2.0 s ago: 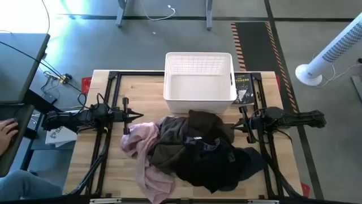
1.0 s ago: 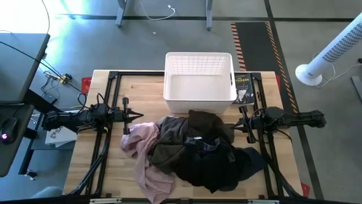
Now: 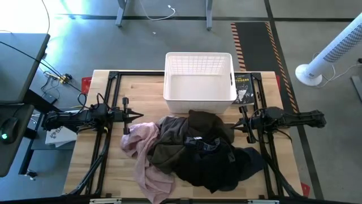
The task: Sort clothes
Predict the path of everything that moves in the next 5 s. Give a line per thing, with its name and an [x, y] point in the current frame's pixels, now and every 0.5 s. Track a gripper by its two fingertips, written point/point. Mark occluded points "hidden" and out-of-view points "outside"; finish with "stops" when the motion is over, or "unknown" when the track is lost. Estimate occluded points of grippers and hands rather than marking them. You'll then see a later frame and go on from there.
small black garment: [208, 155] [208, 155] [208, 155] [208, 155] [208, 155] [208, 155] [208, 155] [208, 155] [208, 157] [207, 154] [204, 149]
robot's left gripper: [144, 115]/[144, 115] [144, 115]/[144, 115] [143, 115]/[143, 115] [142, 108]/[142, 109] [141, 106]/[141, 107] stops
robot's right gripper: [230, 129]/[230, 129] [230, 128]/[230, 128] [241, 128]/[241, 128] [281, 122]/[281, 122] [268, 108]/[268, 108] [239, 109]/[239, 109] [204, 142]/[204, 142] [200, 150]/[200, 144] [213, 163]/[212, 154] [215, 163]/[214, 162] [209, 129]/[209, 129]

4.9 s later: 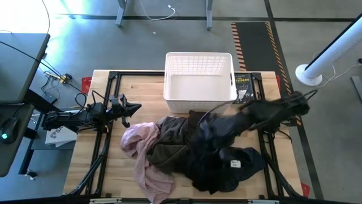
small black garment: [205, 149] [201, 148] [198, 144] [198, 144] [198, 147] [194, 138] [182, 82] [199, 78] [192, 89] [188, 92] [187, 93]
large black shirt: [206, 160] [203, 156] [201, 152] stops
robot's right gripper: [208, 144]/[208, 143] [202, 137]/[202, 137] [207, 138]/[207, 134] [201, 138]/[201, 132] [201, 147]/[200, 142] [194, 142]/[194, 142] [198, 45]/[198, 45] [196, 65]/[196, 65] [195, 76]/[196, 73] [200, 124]/[200, 119] [214, 150]/[214, 145]

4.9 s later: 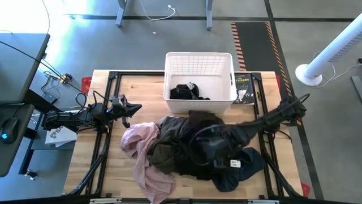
navy blue garment: [238, 168] [238, 168] [235, 170] [234, 171] [235, 171] [233, 170] [218, 123] [206, 59] [194, 82] [189, 92] [188, 92]
robot's right gripper: [211, 151]/[210, 146] [204, 149]/[204, 145] [200, 147]/[200, 147] [212, 147]/[213, 143] [240, 160]/[242, 153] [244, 160]/[245, 160] [229, 117]/[229, 117] [226, 44]/[226, 44] [188, 71]/[188, 71] [207, 72]/[210, 68] [201, 123]/[201, 117]

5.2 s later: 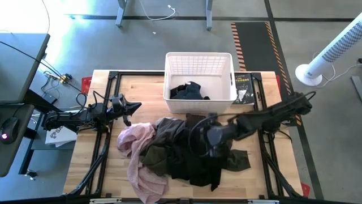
large black shirt: [198, 155] [198, 155] [196, 161] [199, 94] [207, 58] [204, 84] [201, 91] [201, 91] [201, 91] [200, 88] [200, 87]
robot's right gripper: [201, 139]/[200, 132] [198, 141]/[198, 135] [196, 145]/[196, 144] [200, 77]/[200, 77] [223, 10]/[223, 10] [197, 68]/[198, 68] [191, 84]/[192, 83] [201, 69]/[204, 63] [200, 115]/[199, 108] [200, 108]/[199, 103] [194, 90]/[195, 84]

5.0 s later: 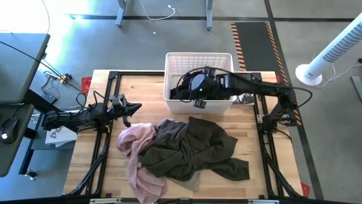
dark olive sweater: [191, 150] [191, 150] [191, 150] [191, 151] [189, 152] [188, 144] [192, 120] [204, 124] [204, 135] [204, 146] [208, 148]
robot's left gripper: [142, 105]/[142, 105] [142, 104]/[142, 105] [141, 103]/[141, 103] [141, 103]/[141, 103] [141, 103]/[141, 103] [141, 103]/[141, 103] [141, 103]/[141, 103] [127, 112]/[127, 112] [163, 126]/[163, 126] [177, 128]/[177, 128] [173, 125]/[173, 125]
robot's right gripper: [194, 90]/[195, 84] [191, 142]/[190, 135] [194, 143]/[194, 136] [192, 141]/[194, 129] [190, 148]/[191, 143] [190, 125]/[190, 124] [222, 72]/[222, 70] [218, 86]/[218, 85] [217, 95]/[216, 93] [202, 144]/[202, 143] [203, 148]/[203, 144]

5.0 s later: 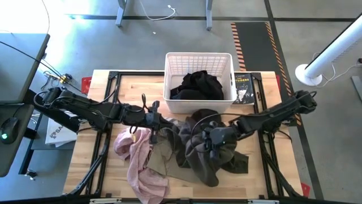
dark olive sweater: [208, 148] [206, 148] [205, 147] [204, 147] [204, 147] [204, 146] [204, 146] [203, 147] [200, 142] [201, 119] [218, 71]
robot's left gripper: [173, 125]/[173, 125] [173, 125]/[173, 125] [173, 125]/[173, 125] [172, 124]/[172, 124] [172, 123]/[172, 123] [172, 123]/[172, 123] [172, 123]/[172, 123] [172, 123]/[172, 124] [171, 124]/[171, 124] [172, 123]/[172, 124] [170, 117]/[170, 118]
robot's right gripper: [203, 148]/[203, 144] [199, 146]/[200, 135] [198, 150]/[198, 148] [203, 110]/[203, 108] [205, 140]/[205, 138] [197, 139]/[198, 132] [192, 148]/[194, 136] [190, 147]/[191, 145] [189, 129]/[189, 127] [206, 88]/[207, 84] [242, 12]/[244, 9]

